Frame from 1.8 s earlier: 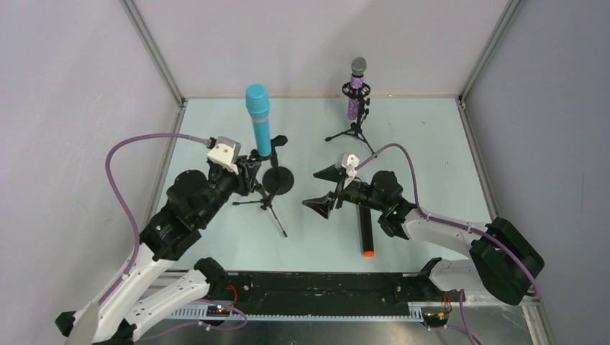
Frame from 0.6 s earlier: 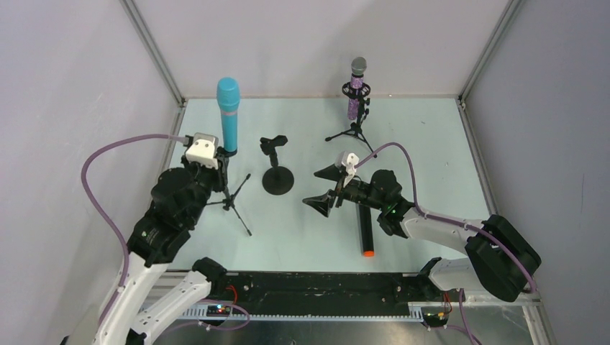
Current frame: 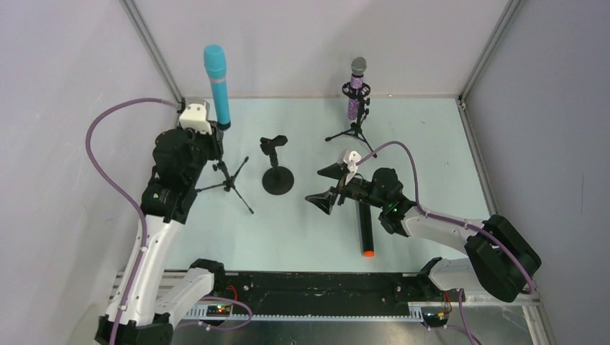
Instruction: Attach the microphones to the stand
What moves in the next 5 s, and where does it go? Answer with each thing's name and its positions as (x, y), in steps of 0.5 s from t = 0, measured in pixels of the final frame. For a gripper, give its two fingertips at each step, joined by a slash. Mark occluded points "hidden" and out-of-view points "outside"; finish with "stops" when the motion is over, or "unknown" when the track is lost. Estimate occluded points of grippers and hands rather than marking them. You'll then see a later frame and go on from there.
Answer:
blue microphone: (217, 84) (206, 57) (200, 51) (198, 52) (202, 58) (207, 63) (210, 65) stops
black tripod stand: (225, 172) (223, 146) stops
robot's left gripper: (210, 130)/(222, 131) (204, 103)/(215, 104) (198, 97)/(209, 97) (198, 98)/(208, 97) (201, 102)/(212, 102) (194, 98)/(218, 96) (181, 95)/(213, 93) (188, 95)/(222, 100) (227, 113)/(251, 124) (262, 125)/(279, 139) (271, 126)/(287, 142)

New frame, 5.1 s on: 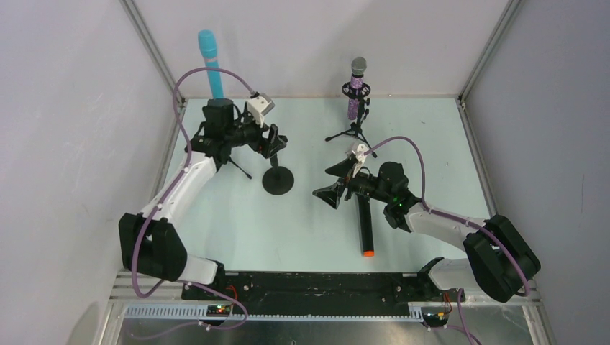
black round-base stand: (276, 169) (277, 169) (294, 180) (308, 188) (315, 193) stops
robot's left gripper: (271, 129)/(286, 144) (279, 139)/(287, 148) (297, 150)/(304, 161) (316, 161)/(321, 173) (327, 164)/(332, 176) (323, 153)/(334, 175) (309, 131)/(326, 159) (280, 104)/(306, 123) (266, 101)/(294, 115) (266, 116)/(292, 130) (264, 114)/(291, 128)
robot's right gripper: (313, 191)/(325, 170) (314, 191)/(325, 171) (319, 187)/(333, 170) (338, 172)/(358, 166) (347, 174)/(368, 171) (352, 175)/(374, 171) (352, 178)/(375, 174) (360, 185)/(385, 183) (359, 200)/(385, 199) (358, 211)/(372, 210) (357, 209)/(367, 208)

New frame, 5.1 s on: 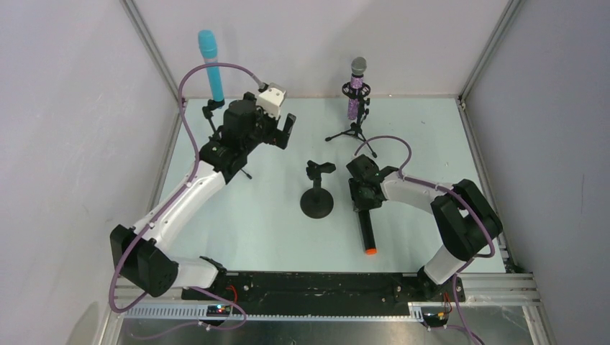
black microphone with orange end: (365, 217) (374, 184) (379, 163) (371, 165) (368, 169) (367, 171) (366, 168) (363, 157) (354, 145) stops
robot's left gripper: (264, 113)/(290, 127) (262, 113)/(289, 128) (261, 113)/(288, 127) (267, 113)/(292, 130) (273, 129)/(294, 140) (274, 132)/(293, 150) (291, 141)/(300, 169) (308, 153)/(311, 182) (313, 157)/(317, 185) stops
robot's right gripper: (357, 209)/(367, 207) (363, 175)/(374, 174) (371, 150)/(381, 146) (361, 157)/(370, 152) (358, 160)/(367, 155) (357, 164)/(365, 159) (356, 162)/(364, 156) (353, 152)/(361, 144) (346, 143)/(352, 133) (342, 143)/(349, 131) (341, 144)/(347, 132)

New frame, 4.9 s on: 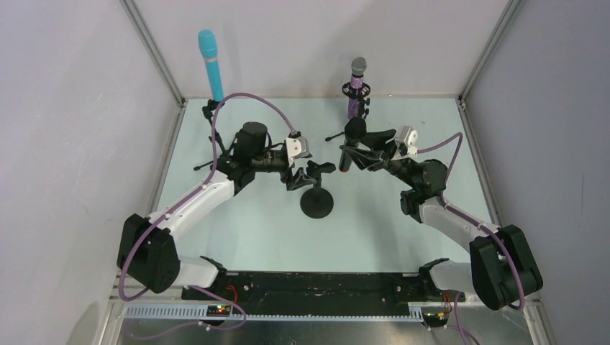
black round-base stand: (317, 193) (317, 191) (330, 183) (331, 183) (331, 183) (331, 183) (331, 183) stops
black microphone with orange end: (351, 143) (349, 146) (343, 150) (345, 148) (346, 145) (349, 142) (361, 138) (370, 138) stops
robot's left gripper: (313, 158)/(317, 181) (314, 165)/(316, 173) (315, 167)/(315, 167) (311, 152)/(317, 178) (334, 166)/(335, 189) (344, 171)/(345, 197) (352, 160)/(355, 188) (339, 130)/(346, 164) (328, 130)/(334, 160) (333, 144)/(337, 170) (336, 157)/(336, 160)
robot's right gripper: (341, 143)/(348, 132) (339, 146)/(345, 135) (333, 152)/(339, 140) (340, 149)/(347, 138) (341, 146)/(349, 136) (336, 139)/(343, 130) (352, 132)/(361, 123) (359, 134)/(368, 125) stops

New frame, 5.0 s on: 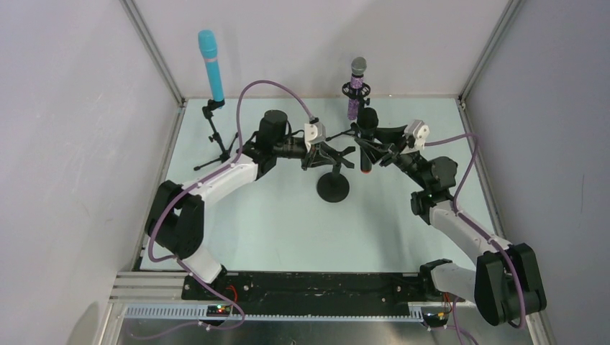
black microphone with orange end: (367, 139) (349, 143) stops
robot's left gripper: (336, 157)/(336, 160) (336, 155)/(336, 161) (335, 154)/(336, 161) (336, 146)/(338, 170) (326, 133)/(333, 162) (304, 130)/(319, 157) (306, 153)/(321, 175) (323, 158)/(333, 179) (332, 157)/(339, 176) (338, 157)/(341, 168) (339, 161)/(340, 166)
robot's right gripper: (356, 136)/(364, 127) (338, 140)/(345, 130) (336, 139)/(343, 130) (335, 140)/(342, 130) (333, 142)/(343, 128) (338, 143)/(356, 121) (354, 159)/(374, 139) (355, 169)/(374, 154) stops

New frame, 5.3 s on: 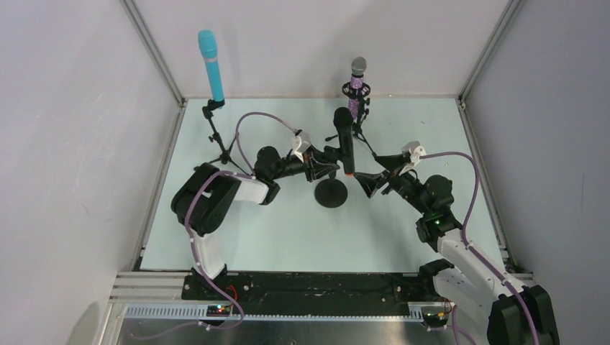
black round-base stand: (331, 181) (329, 178) (327, 174) (326, 171) (324, 170) (323, 169) (321, 168) (318, 169) (315, 171) stops
black microphone with orange end: (346, 139) (343, 133) (339, 126) (335, 121) (335, 120) (334, 118) (333, 117) (326, 118) (319, 118) (316, 115) (314, 113)
robot's left gripper: (339, 161)/(340, 165) (334, 149)/(336, 154) (330, 144)/(332, 150) (331, 147)/(333, 153) (331, 146)/(333, 152) (329, 145)/(332, 151) (326, 142)/(329, 148) (320, 140)/(323, 146) (315, 143)/(319, 148) (312, 143)/(316, 149) (308, 135)/(312, 140)
robot's right gripper: (354, 172)/(374, 157) (345, 183)/(363, 163) (336, 186)/(353, 163) (322, 189)/(336, 164) (316, 192)/(329, 166) (315, 194)/(328, 169) (312, 194)/(326, 169) (311, 195)/(325, 170) stops

